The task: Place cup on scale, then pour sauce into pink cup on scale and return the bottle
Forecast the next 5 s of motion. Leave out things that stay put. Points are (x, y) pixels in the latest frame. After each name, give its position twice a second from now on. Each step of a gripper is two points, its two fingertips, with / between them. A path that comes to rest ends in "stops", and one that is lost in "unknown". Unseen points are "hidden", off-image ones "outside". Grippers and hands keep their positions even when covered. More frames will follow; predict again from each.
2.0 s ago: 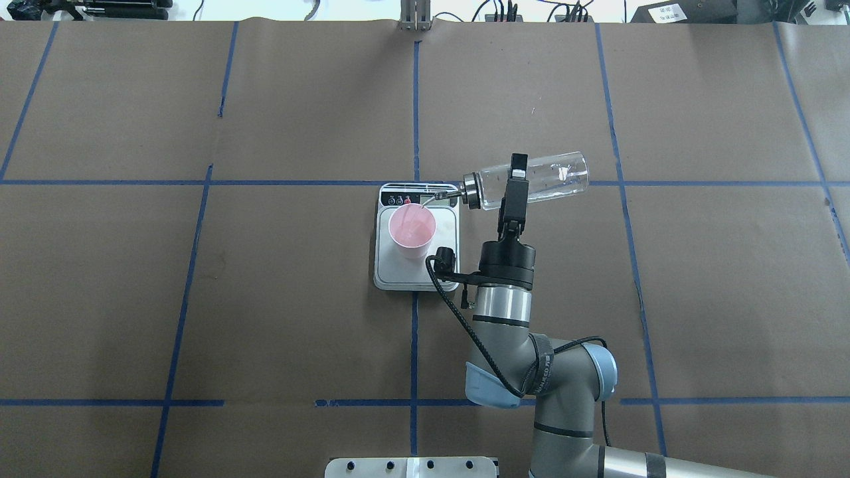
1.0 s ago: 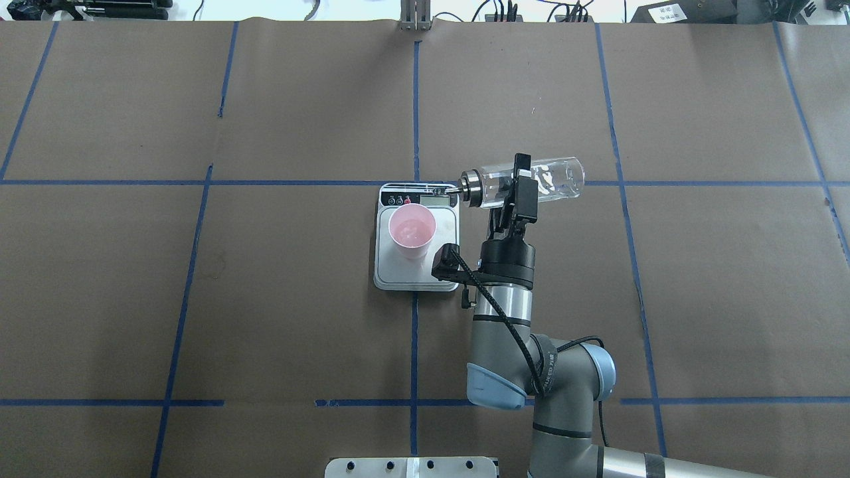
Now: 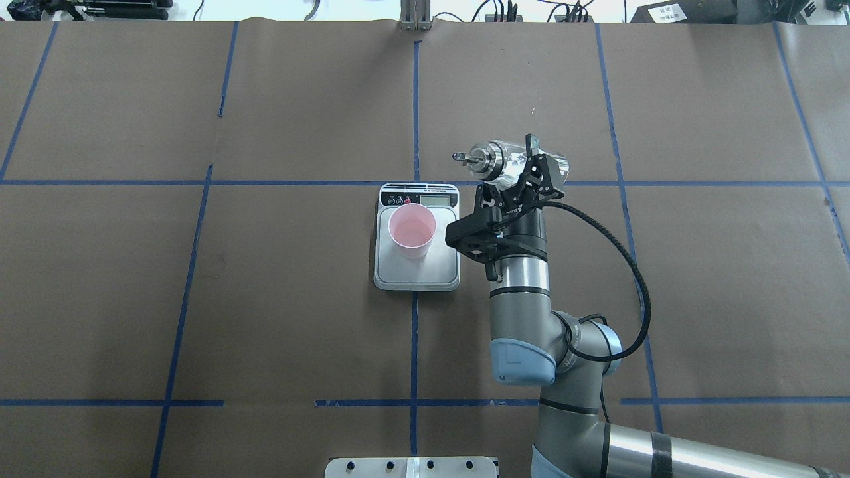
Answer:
clear glass bottle with metal spout: (515, 165) (537, 139) (605, 123) (633, 138) (661, 152) (658, 166) (647, 180) (647, 185) stops
robot's right gripper: (498, 154)/(529, 137) (520, 125)/(558, 111) (585, 114)/(623, 106) (629, 137)/(665, 138) (641, 141)/(676, 145) (635, 149)/(671, 153) (624, 163)/(660, 165) (623, 173)/(658, 175) stops

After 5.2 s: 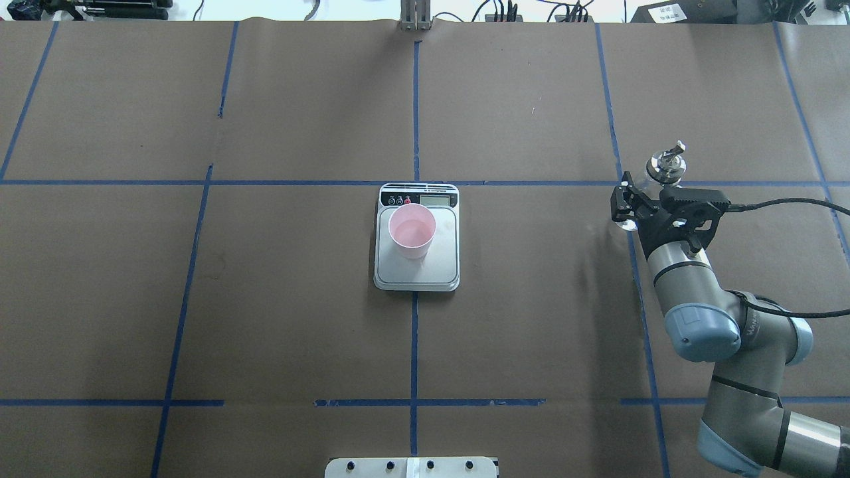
robot's right gripper: (626, 175)/(661, 177) (624, 177)/(659, 179) (623, 178)/(659, 179) (618, 178)/(661, 180) (614, 178)/(665, 181) (617, 180)/(667, 182) (614, 183)/(665, 185) (616, 190)/(667, 192) (628, 203)/(681, 203) (644, 221)/(699, 219) (676, 214)/(736, 211)

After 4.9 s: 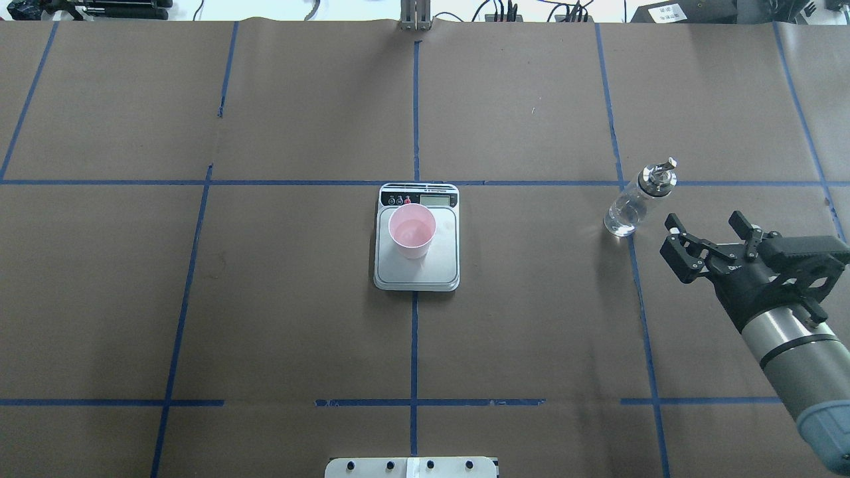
robot's right gripper: (669, 218)/(728, 215) (707, 182)/(775, 177) (792, 135)/outside outside outside outside outside outside outside outside outside

